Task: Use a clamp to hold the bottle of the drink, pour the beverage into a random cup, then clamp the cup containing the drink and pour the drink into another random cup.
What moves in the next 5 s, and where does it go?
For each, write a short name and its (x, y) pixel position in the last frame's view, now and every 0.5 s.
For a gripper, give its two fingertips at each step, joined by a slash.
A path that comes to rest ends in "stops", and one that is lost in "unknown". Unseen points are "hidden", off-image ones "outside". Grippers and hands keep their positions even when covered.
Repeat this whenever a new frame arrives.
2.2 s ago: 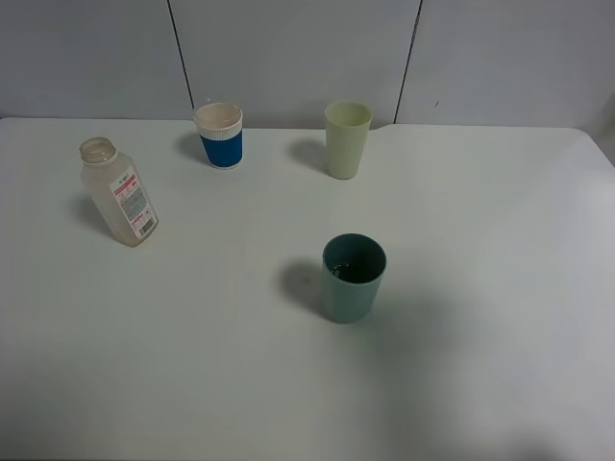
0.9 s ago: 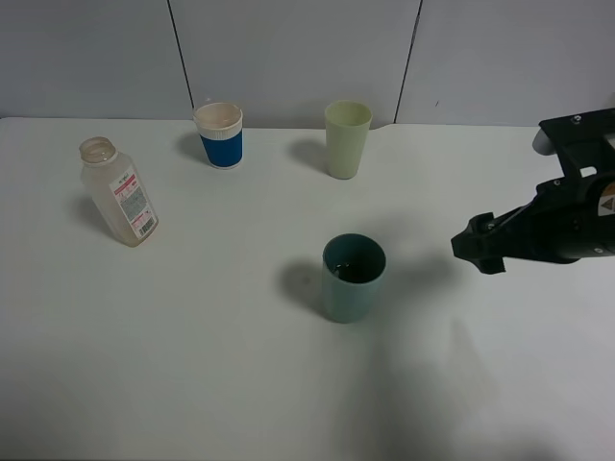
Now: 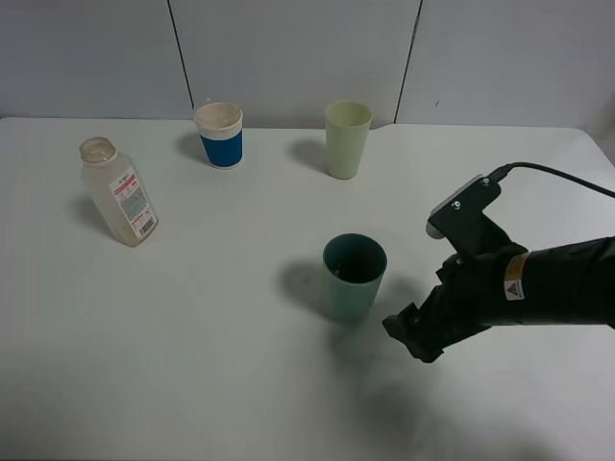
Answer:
teal plastic cup: (353, 279) (353, 279) (353, 279) (351, 278) (345, 276) (340, 274) (363, 255) (409, 215) (435, 164) (460, 112) (461, 76)
black robot gripper: (383, 323)/(411, 304) (354, 326)/(395, 282) (328, 322)/(375, 266) (308, 313)/(358, 257) (302, 304)/(350, 255) (308, 296)/(348, 256) (328, 273)/(369, 238) (371, 229)/(413, 201) (396, 176)/(432, 152) (420, 123)/(449, 101) (421, 89)/(444, 68)

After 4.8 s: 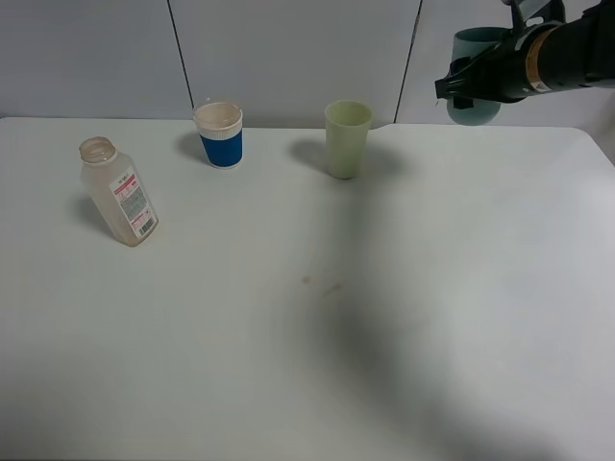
teal plastic cup: (477, 77) (429, 75) (407, 65) (394, 63) (386, 60) (387, 58) (386, 56) (389, 54) (391, 53) stops
black robot gripper: (436, 86)/(460, 67) (387, 94)/(410, 71) (365, 94)/(388, 70) (354, 98)/(376, 70) (350, 97)/(371, 68) (358, 91)/(376, 63) (362, 88)/(380, 61) (367, 89)/(382, 61) (371, 90)/(385, 61) (374, 92)/(388, 61) (378, 94)/(391, 61)

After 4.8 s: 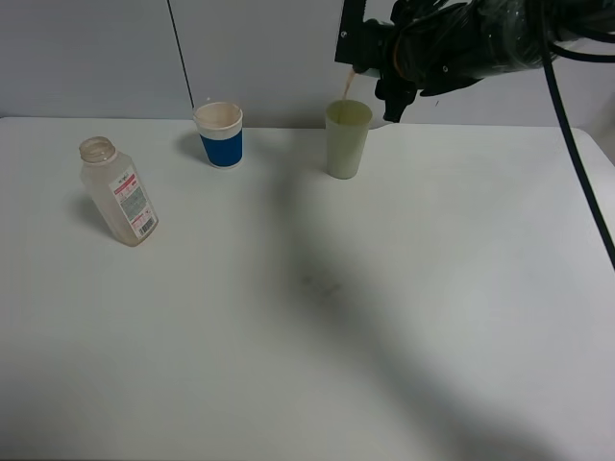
teal plastic cup: (394, 51) (395, 51) (397, 51) (398, 51) (400, 51) (399, 50) (398, 46) (394, 26) (382, 20) (345, 55) (309, 91)
black robot gripper: (377, 93)/(390, 61) (379, 95)/(392, 61) (382, 97)/(394, 61) (388, 98)/(397, 61) (394, 98)/(401, 61) (386, 94)/(398, 59) (369, 75)/(389, 50) (349, 42)/(379, 24) (326, 27)/(364, 13) (297, 69)/(335, 50) (268, 110)/(306, 87)

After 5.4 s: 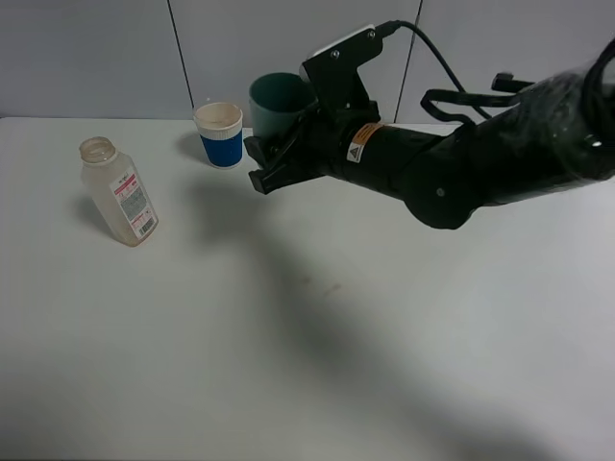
teal plastic cup: (281, 119) (287, 155) (293, 191) (297, 202) stops
black robot gripper: (245, 143)/(283, 117) (254, 174)/(290, 150) (264, 206)/(297, 182) (269, 213)/(302, 191) (267, 215)/(301, 193) (258, 220)/(307, 187) (327, 163)/(362, 137) (400, 104)/(418, 85) (461, 54)/(465, 41) outside outside

